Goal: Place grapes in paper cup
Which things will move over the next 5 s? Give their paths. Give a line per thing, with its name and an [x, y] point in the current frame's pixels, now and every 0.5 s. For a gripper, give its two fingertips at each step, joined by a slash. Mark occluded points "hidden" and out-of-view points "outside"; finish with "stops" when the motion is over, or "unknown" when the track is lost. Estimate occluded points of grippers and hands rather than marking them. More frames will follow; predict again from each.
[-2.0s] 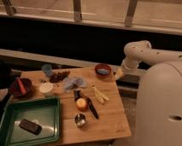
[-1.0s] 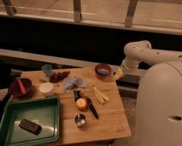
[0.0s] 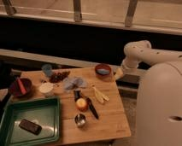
robot's right gripper: [117, 79]/[133, 73] [111, 75]/[125, 67] [93, 71]/[106, 59] [81, 70]/[91, 56] [81, 71]/[91, 57] [68, 74]/[77, 61] [57, 77]/[62, 66] [57, 78]/[61, 67] [56, 80]/[59, 70] [54, 80]/[58, 69] [56, 80]/[60, 68]

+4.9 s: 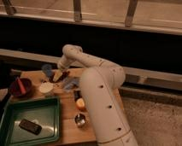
bunch of dark red grapes: [59, 77] [59, 77] [59, 77] [58, 78] [57, 77] [55, 72] [53, 74] [52, 75] [49, 75] [44, 81] [42, 85]
robot's right gripper: [56, 80]/[60, 68] [59, 78]/[63, 66] [58, 83]/[62, 72] [58, 83]/[60, 76] [59, 78]/[59, 77] [58, 72]/[58, 71] [56, 73]/[56, 72] [55, 73]/[56, 73] [53, 74]/[53, 73] [46, 80]/[46, 79] [44, 87]/[45, 82]

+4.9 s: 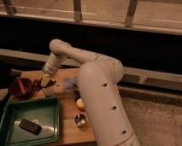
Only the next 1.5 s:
bunch of dark red grapes: [42, 85] [44, 84] [48, 89] [59, 95]
white paper cup: [47, 89] [47, 89] [48, 90] [53, 91]
robot's right gripper: [43, 87]/[45, 82] [45, 87]/[48, 78] [43, 85]/[46, 76] [44, 83]/[46, 74]

